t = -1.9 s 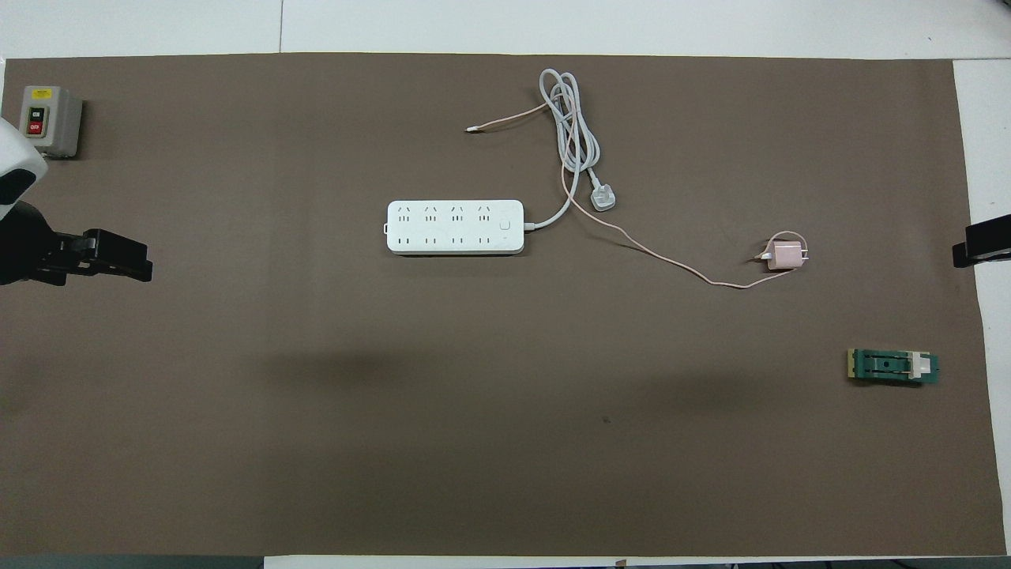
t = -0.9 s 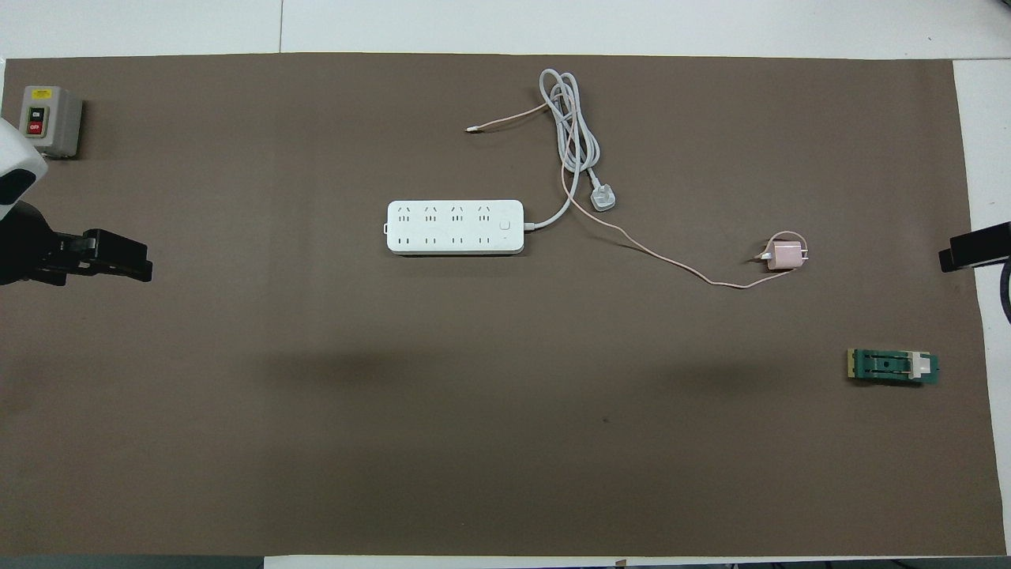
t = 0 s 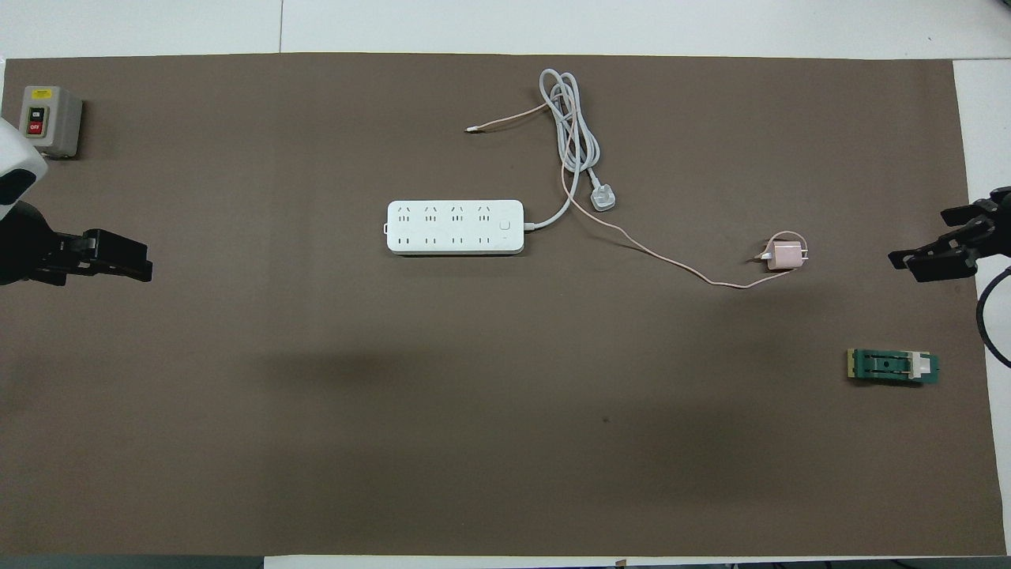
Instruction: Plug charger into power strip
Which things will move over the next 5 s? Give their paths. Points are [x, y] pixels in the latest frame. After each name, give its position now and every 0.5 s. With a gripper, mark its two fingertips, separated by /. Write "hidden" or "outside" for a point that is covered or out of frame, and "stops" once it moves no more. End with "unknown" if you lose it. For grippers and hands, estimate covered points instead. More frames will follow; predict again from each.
robot's right gripper: [950, 218]/[899, 257] [890, 207]/[859, 257] [839, 209]/[816, 261] [822, 218]/[804, 269] [806, 223]/[792, 276] [790, 230]/[782, 284] [791, 232]/[784, 287] [790, 233]/[783, 286] [787, 231]/[780, 279] [784, 235]/[777, 275] [782, 239]/[777, 267]

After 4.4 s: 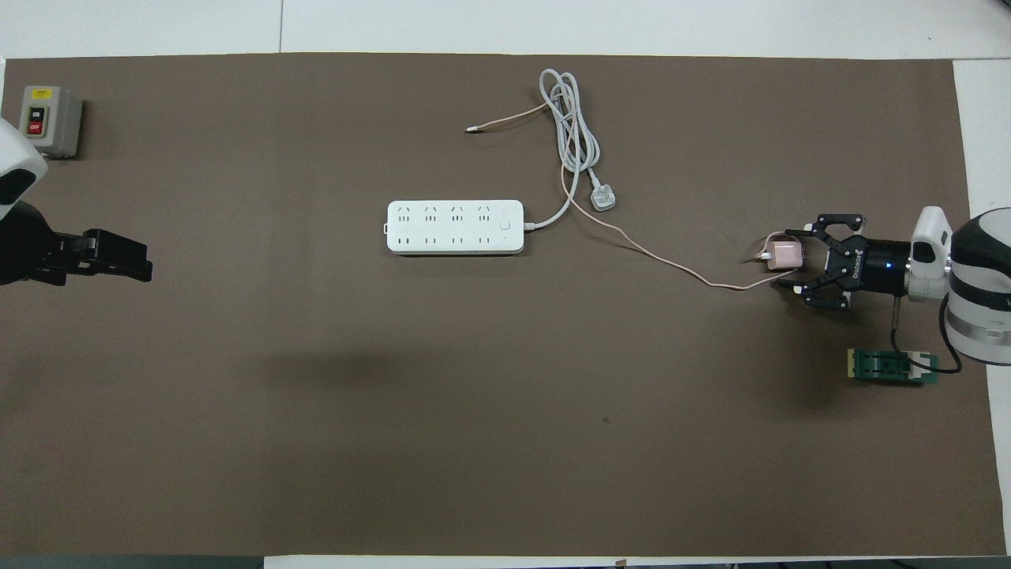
pink charger with cable: [785, 254] [785, 251] [782, 245] [767, 233] [741, 220] [705, 223] [648, 230] [579, 240] [532, 248] [496, 239] [460, 231]
robot's left gripper: [142, 271]/[60, 276] [142, 271]/[60, 276] [142, 271]/[60, 276] [142, 271]/[60, 276] [142, 271]/[60, 276] [143, 272]/[62, 276] [150, 272]/[68, 275] [177, 266]/[112, 273] [227, 265]/[200, 281] [275, 223]/[280, 250] [352, 203]/[362, 231]
robot's right gripper: [785, 233]/[778, 277] [782, 239]/[777, 267] [782, 228]/[778, 256] [763, 219]/[761, 249] [730, 202]/[729, 235] [699, 205]/[699, 240] [638, 218]/[637, 256] [559, 221]/[554, 263] [529, 233]/[527, 275] [502, 219]/[497, 259] [460, 211]/[454, 250]

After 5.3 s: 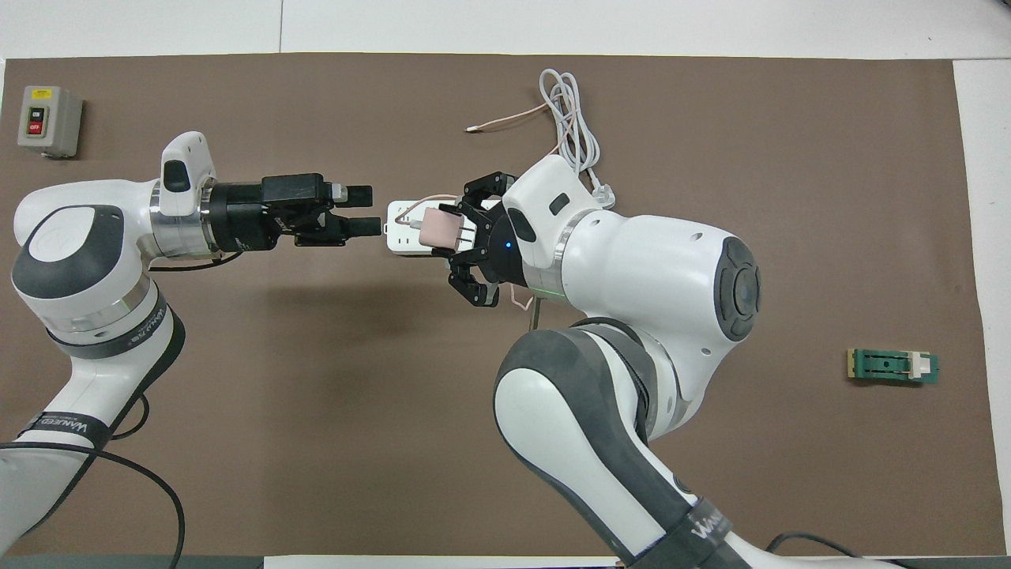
pink charger with cable: [441, 229] [435, 234] [433, 236] [433, 239] [433, 240] [433, 240] [434, 241] [442, 242] [448, 244] [450, 243] [468, 237]
robot's left gripper: [369, 195]/[377, 223] [380, 199]/[387, 226] [379, 198]/[386, 226] [379, 222]/[383, 244] [374, 219]/[379, 239] [383, 200]/[389, 223] [412, 205]/[415, 227] [414, 210]/[418, 231] [414, 214]/[417, 235] [414, 217]/[419, 238] [415, 229]/[421, 249]
robot's right gripper: [445, 209]/[439, 247] [438, 216]/[433, 254] [436, 219]/[431, 257] [436, 220]/[431, 259] [436, 221]/[431, 259] [436, 220]/[431, 259] [435, 219]/[431, 258] [445, 223]/[442, 262] [446, 225]/[445, 265] [446, 228]/[446, 268] [467, 217]/[468, 258]

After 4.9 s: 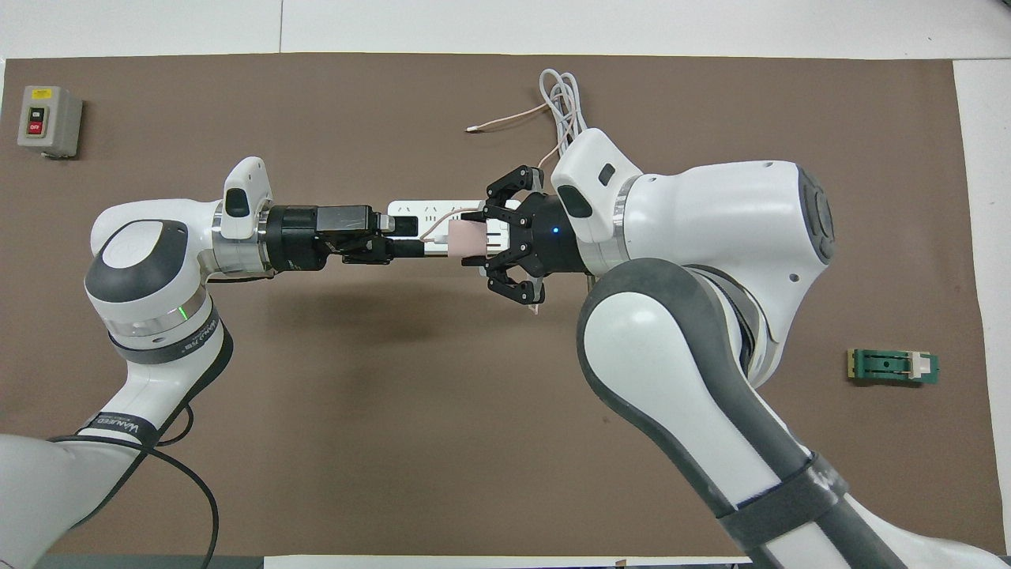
robot's left gripper: [415, 224]/[421, 245] [430, 243]/[435, 262] [445, 245]/[449, 263] [447, 239]/[450, 257] [450, 226]/[453, 244] [457, 227]/[459, 244] [466, 229]/[466, 242] stops
robot's right gripper: [466, 220]/[467, 260] [467, 218]/[468, 258] [465, 217]/[466, 257] [466, 216]/[467, 256] [470, 217]/[471, 257] [468, 218]/[469, 259] [466, 217]/[467, 258] [465, 218]/[466, 259] [465, 218]/[466, 259] [465, 214]/[464, 262] [468, 197]/[463, 279]

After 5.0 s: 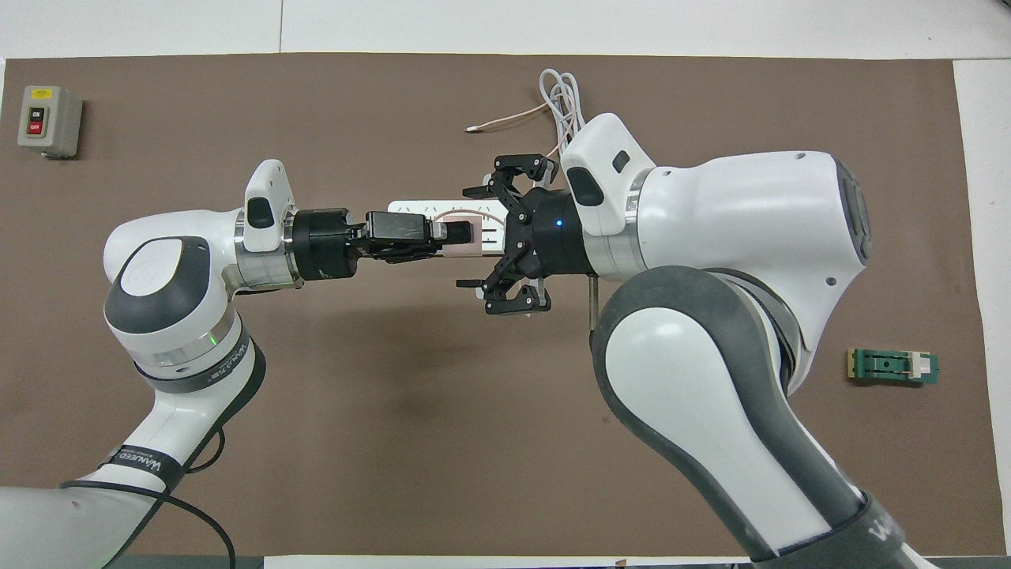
pink charger with cable: [463, 236] [418, 208] [364, 191] [307, 205] [255, 244] [217, 272] [228, 265] [100, 264] hidden [3, 273] [137, 231]
robot's left gripper: [467, 229]/[467, 236] [419, 189]/[421, 199] [356, 182]/[353, 193] [287, 216]/[273, 227] [246, 262]/[225, 270] [223, 263]/[201, 273] [240, 249]/[224, 269] [116, 250]/[97, 268] outside outside [158, 213]/[156, 237]
robot's right gripper: [468, 197]/[463, 279] [470, 196]/[464, 280] [524, 194]/[511, 284] [609, 205]/[585, 291] [693, 215]/[651, 290] [805, 207]/[751, 262] [845, 227]/[783, 266] [891, 244]/[819, 263] [934, 261]/[858, 271] [971, 284]/[890, 281] outside/[930, 274]

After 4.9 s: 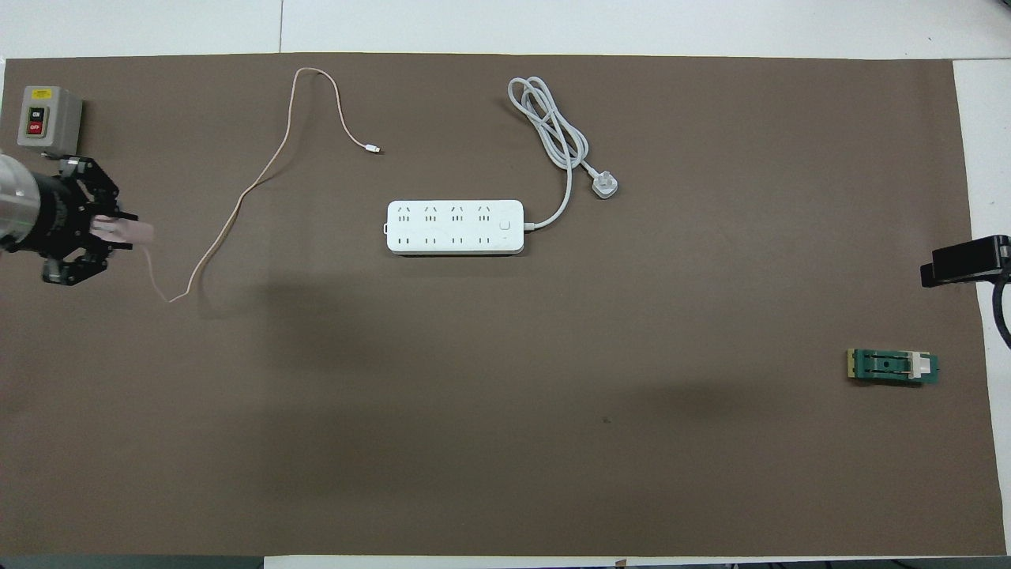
pink charger with cable: [123, 231] [257, 236] [358, 242] [376, 245] [389, 241] [394, 233] [397, 232] [401, 236] stops
robot's left gripper: [142, 215]/[139, 240] [295, 219]/[295, 242] [355, 233]/[356, 254] [370, 242]/[372, 262] [382, 230]/[382, 250] [390, 217]/[390, 237] [392, 226]/[392, 246] stops

